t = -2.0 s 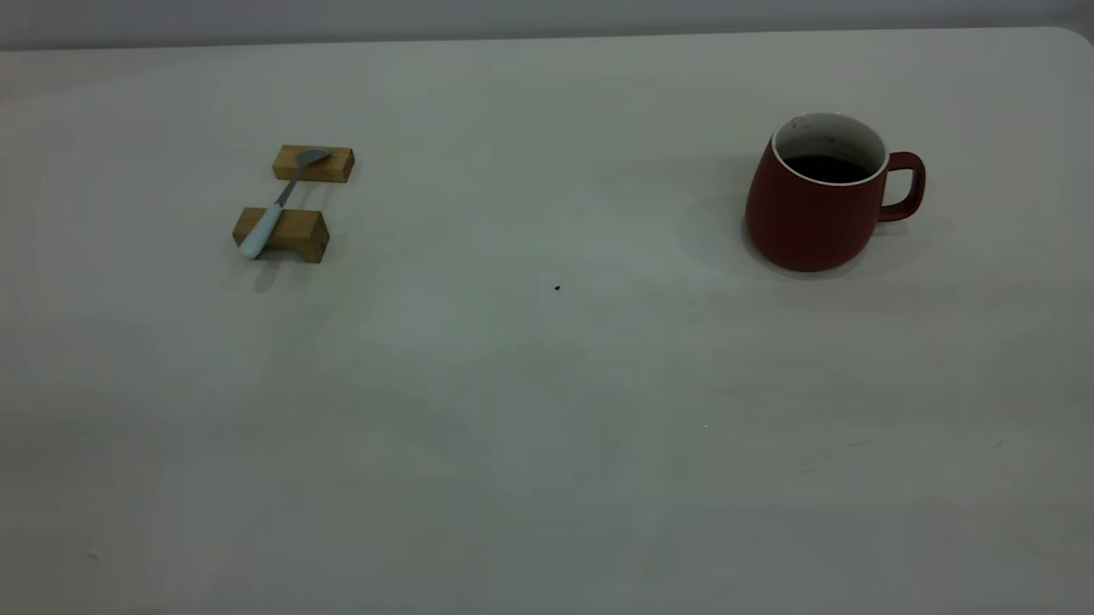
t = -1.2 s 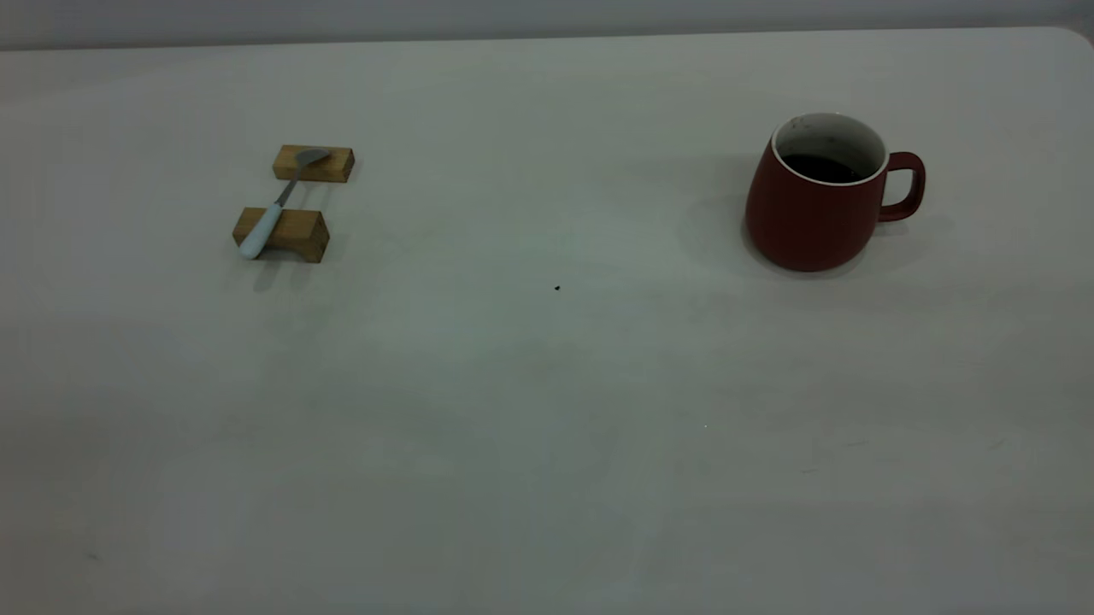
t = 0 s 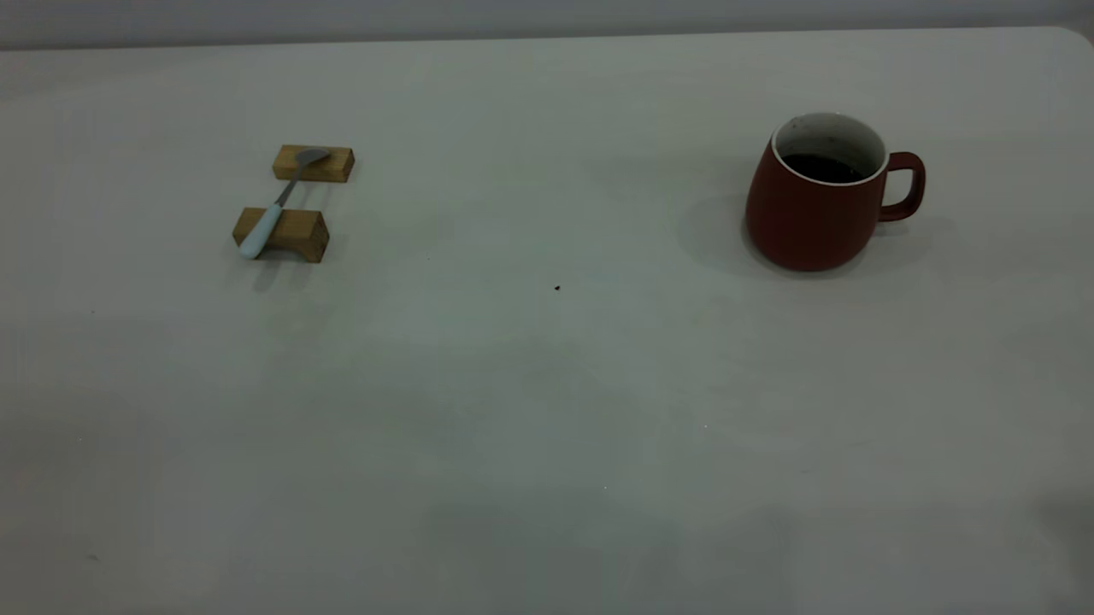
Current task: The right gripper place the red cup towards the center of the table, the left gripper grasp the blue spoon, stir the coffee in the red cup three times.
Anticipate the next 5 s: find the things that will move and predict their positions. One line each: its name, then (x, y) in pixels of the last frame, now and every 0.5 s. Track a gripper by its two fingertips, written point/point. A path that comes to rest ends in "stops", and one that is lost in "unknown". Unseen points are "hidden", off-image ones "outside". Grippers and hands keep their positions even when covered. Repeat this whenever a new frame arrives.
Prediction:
red cup: (824, 193) (824, 193) (824, 193) (824, 193) (822, 193) (814, 192) (774, 190) (716, 197) (649, 210) (598, 217) (589, 217)
robot's right gripper: outside outside (1010, 112)/(1054, 59) (974, 168)/(992, 112) (935, 181)/(925, 120) (897, 186)/(880, 127) (840, 198)/(831, 160) (800, 196)/(796, 173) (718, 211)/(714, 187) (658, 211)/(658, 186) (642, 239)/(652, 175)

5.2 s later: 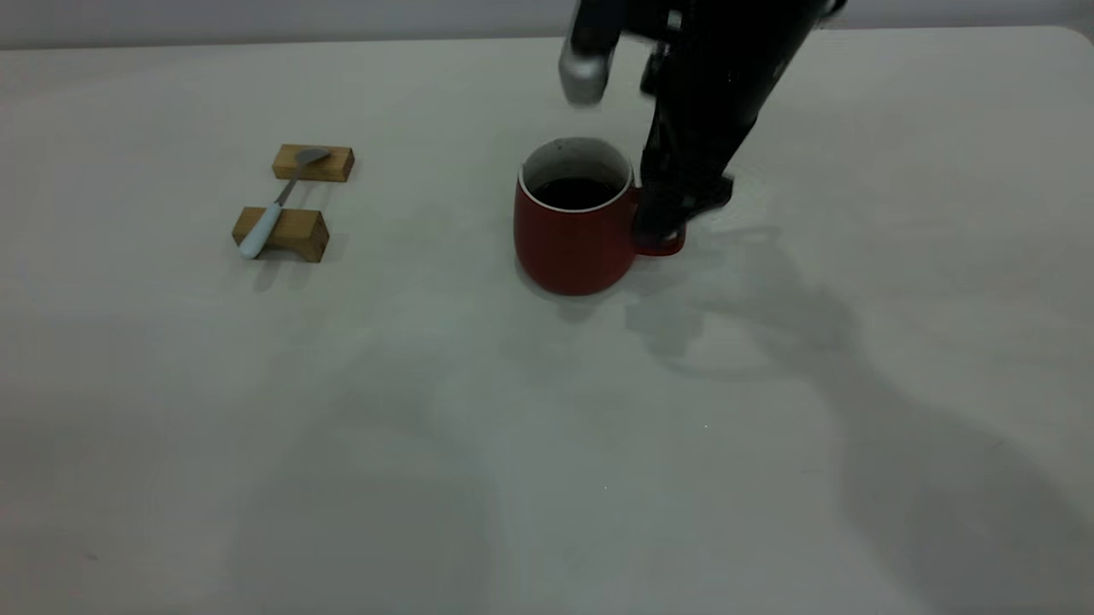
robot's left gripper: outside outside outside outside outside outside outside outside outside outside/(92, 108) (156, 192)/(238, 195)
robot's right gripper: (650, 222)/(657, 153) outside outside outside outside outside outside outside stops

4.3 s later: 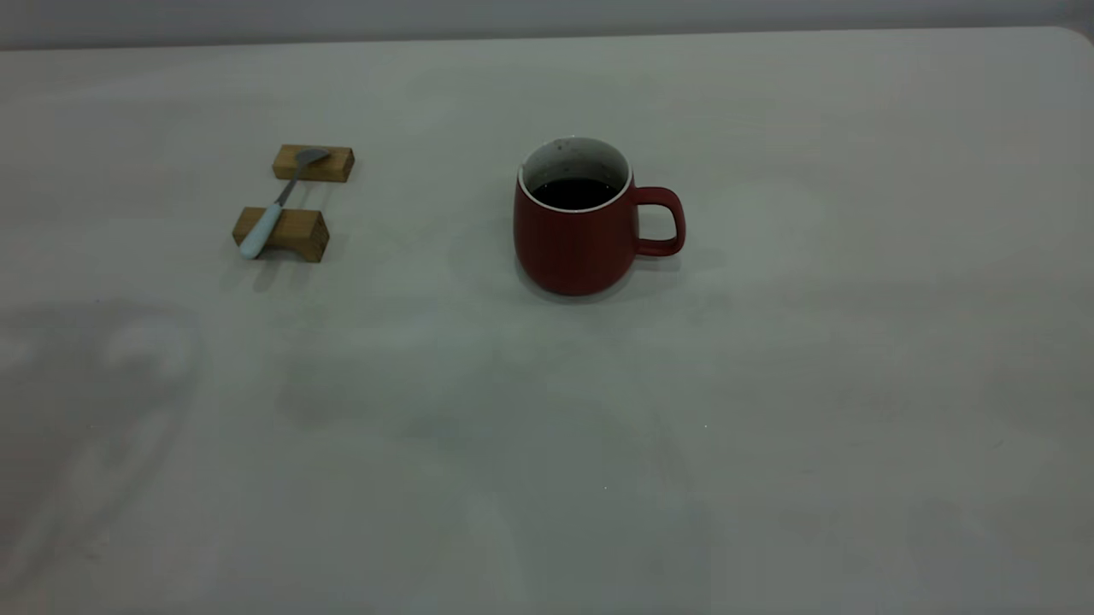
blue-handled spoon: (282, 203) (282, 203) (282, 203) (280, 167) (277, 120) (325, 76) (512, 14) (567, 77) (555, 137) (592, 134) (575, 160)
robot's left gripper: outside (130, 160)/(217, 164) (185, 241)/(260, 245) (224, 253)/(288, 257) (245, 250)/(266, 251) (331, 105)/(353, 86) outside outside (582, 86)/(581, 71) (609, 75)/(607, 58) (605, 114)/(604, 98)

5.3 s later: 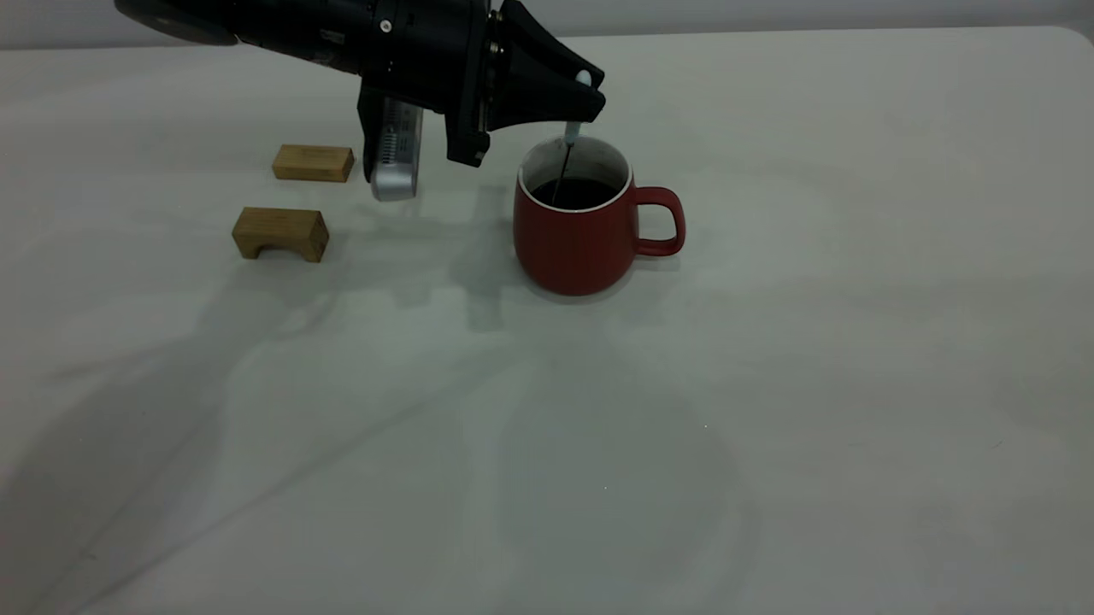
blue-handled spoon: (566, 159) (602, 145) (605, 147) (608, 150) (582, 165) (581, 175) (590, 179) (548, 194) (550, 203) stops
robot's left gripper: (600, 108)/(599, 89) (623, 94)/(621, 79) (606, 125)/(606, 107) (626, 86)/(624, 69) (604, 118)/(604, 101) (614, 128)/(614, 110) (616, 127)/(617, 109) (618, 129)/(622, 82) (522, 47)/outside outside outside

